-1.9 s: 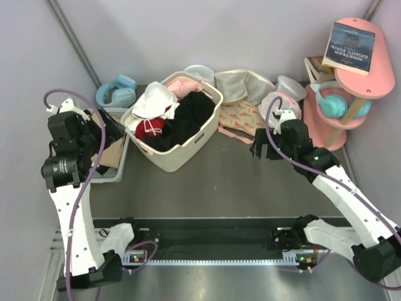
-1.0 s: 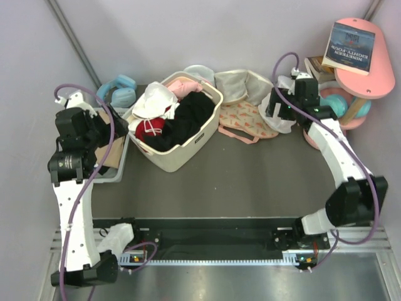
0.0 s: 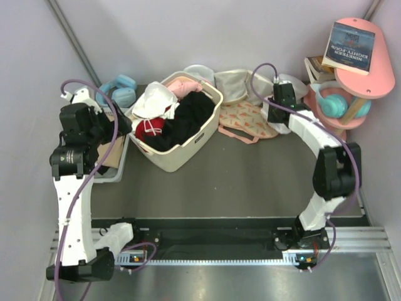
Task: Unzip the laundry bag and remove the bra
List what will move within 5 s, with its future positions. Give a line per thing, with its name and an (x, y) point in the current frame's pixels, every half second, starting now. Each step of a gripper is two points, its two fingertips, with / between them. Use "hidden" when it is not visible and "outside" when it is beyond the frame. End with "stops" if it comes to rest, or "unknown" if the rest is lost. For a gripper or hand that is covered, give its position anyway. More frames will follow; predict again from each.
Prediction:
white mesh laundry bag with pink zipper: (281, 114) (241, 162) (236, 168) (237, 168) (237, 168) (236, 166) (235, 164) (236, 162) stops
robot's left gripper: (107, 131)/(130, 121) (145, 128)/(168, 124) (180, 151)/(202, 147) (215, 172)/(236, 166) (220, 170)/(240, 161) (219, 169)/(238, 161) (221, 164)/(240, 157) (223, 157)/(234, 153) stops
robot's right gripper: (272, 119)/(272, 119) (223, 176)/(234, 173) (231, 152)/(252, 148) (253, 170)/(272, 172) (243, 185)/(259, 185) (230, 190)/(243, 187) (236, 176)/(251, 170) (251, 165)/(265, 163) (250, 162)/(258, 162) (248, 161)/(254, 160) (249, 158)/(251, 157)

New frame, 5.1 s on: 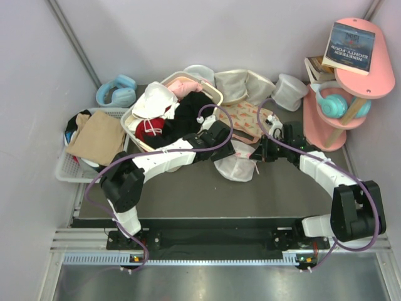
white mesh laundry bag with pink zipper: (236, 161) (234, 162) (237, 166) (238, 166) (238, 167) (237, 166) (237, 166) (236, 165) (228, 160) (225, 160) (226, 164)
robot's left gripper: (223, 155)/(234, 151) (219, 155)/(236, 148) (221, 158)/(238, 150) (231, 160)/(246, 154) (241, 163)/(241, 162) (242, 159)/(242, 159) (242, 160)/(242, 160) (242, 160)/(242, 160) (231, 148)/(231, 148) (222, 147)/(225, 145) (213, 156)/(224, 149)
robot's right gripper: (250, 157)/(250, 157) (245, 159)/(245, 159) (238, 170)/(238, 170) (238, 170)/(238, 170) (244, 169)/(244, 169) (242, 170)/(248, 170) (241, 168)/(246, 167) (242, 166)/(242, 166) (237, 166)/(237, 166) (237, 167)/(237, 167) (226, 173)/(226, 173)

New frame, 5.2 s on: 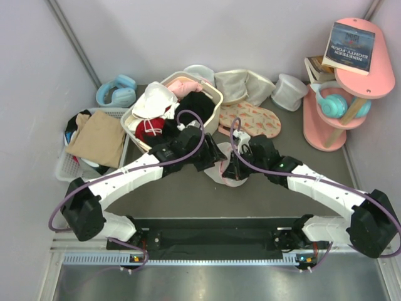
white mesh laundry bag with pink zipper: (226, 165) (227, 166) (224, 163) (218, 158) (215, 161) (214, 163) (213, 163) (211, 163) (208, 163) stops
robot's left gripper: (214, 164)/(226, 158) (217, 168)/(223, 165) (219, 163)/(219, 163) (204, 149)/(204, 149) (198, 150)/(209, 143) (200, 168)/(212, 160) (210, 166)/(210, 166) (199, 156)/(199, 156) (197, 153)/(207, 145) (201, 168)/(214, 159) (207, 168)/(208, 167)
robot's right gripper: (223, 175)/(223, 175) (223, 175)/(223, 175) (224, 174)/(224, 174) (229, 169)/(229, 169) (228, 172)/(228, 172) (217, 175)/(217, 175) (215, 176)/(215, 176) (219, 174)/(219, 174) (223, 173)/(223, 173) (216, 175)/(216, 175) (211, 174)/(211, 174)

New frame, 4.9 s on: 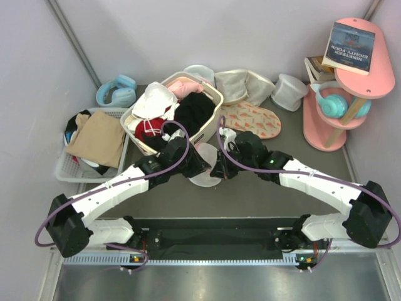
white mesh laundry bag with pink zipper: (206, 165) (204, 166) (204, 167) (218, 160) (217, 165) (215, 170) (214, 170) (213, 169) (218, 168) (224, 169) (223, 170)
robot's left gripper: (206, 169)/(210, 166) (206, 166)/(206, 166) (205, 161)/(205, 161) (226, 150)/(226, 150) (206, 166)/(222, 159) (209, 176)/(224, 168) (215, 172)/(215, 172) (208, 168)/(208, 168) (216, 160)/(220, 159) (212, 166)/(226, 158) (216, 168)/(223, 164)
robot's right gripper: (210, 174)/(210, 174) (215, 175)/(215, 175) (226, 171)/(226, 171) (239, 167)/(239, 167) (228, 179)/(228, 179) (222, 179)/(222, 179) (222, 179)/(222, 179) (229, 177)/(229, 177) (241, 170)/(241, 170) (235, 173)/(235, 173) (224, 177)/(224, 177)

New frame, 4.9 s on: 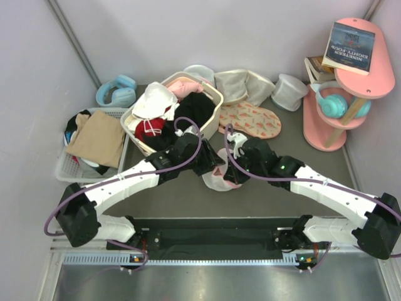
white mesh laundry bag with pink zipper: (223, 170) (223, 170) (218, 168) (216, 168) (216, 174) (216, 175) (216, 175) (215, 176) (215, 175) stops
peach pink bra: (222, 172) (222, 172) (215, 171) (215, 173) (215, 176) stops
robot's left gripper: (215, 168)/(224, 162) (217, 166)/(217, 166) (202, 165)/(202, 165) (198, 166)/(198, 166) (191, 171)/(206, 162) (168, 169)/(183, 157) (154, 178)/(171, 166) (154, 180)/(171, 169) (164, 179)/(181, 172) (187, 179)/(202, 175) (199, 180)/(199, 180)
robot's right gripper: (224, 177)/(224, 177) (225, 176)/(225, 176) (231, 177)/(231, 177) (243, 171)/(243, 171) (243, 165)/(252, 161) (209, 178)/(221, 169) (190, 177)/(203, 168) (199, 173)/(201, 171) (203, 164)/(203, 164) (215, 164)/(215, 164) (233, 166)/(233, 166)

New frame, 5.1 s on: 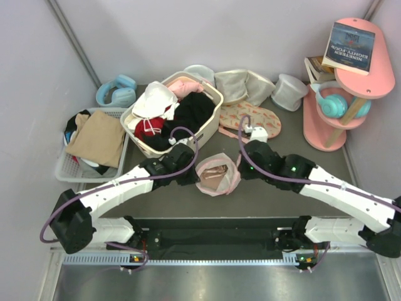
white mesh laundry bag with pink zipper: (219, 174) (231, 185) (231, 185) (231, 185) (231, 187) (229, 184) (229, 177) (232, 184) (231, 196) (229, 181) (227, 172)
peach pink bra: (215, 177) (215, 177) (215, 177) (215, 177) (214, 179) (216, 176) (212, 175) (212, 183) (214, 179) (218, 148) (226, 130)
robot's left gripper: (199, 180)/(199, 180) (201, 180)/(201, 180) (202, 178)/(202, 178) (201, 178)/(201, 178) (201, 177)/(201, 177) (199, 177)/(199, 177) (197, 176)/(197, 176) (201, 168)/(201, 168) stops
robot's right gripper: (240, 167)/(240, 167) (258, 157)/(280, 157) (209, 170)/(225, 161) (211, 177)/(226, 168) (215, 174)/(215, 174) (216, 168)/(216, 168) (218, 165)/(218, 165) (219, 181)/(219, 181) (213, 172)/(213, 172) (226, 140)/(226, 140) (226, 118)/(226, 118)

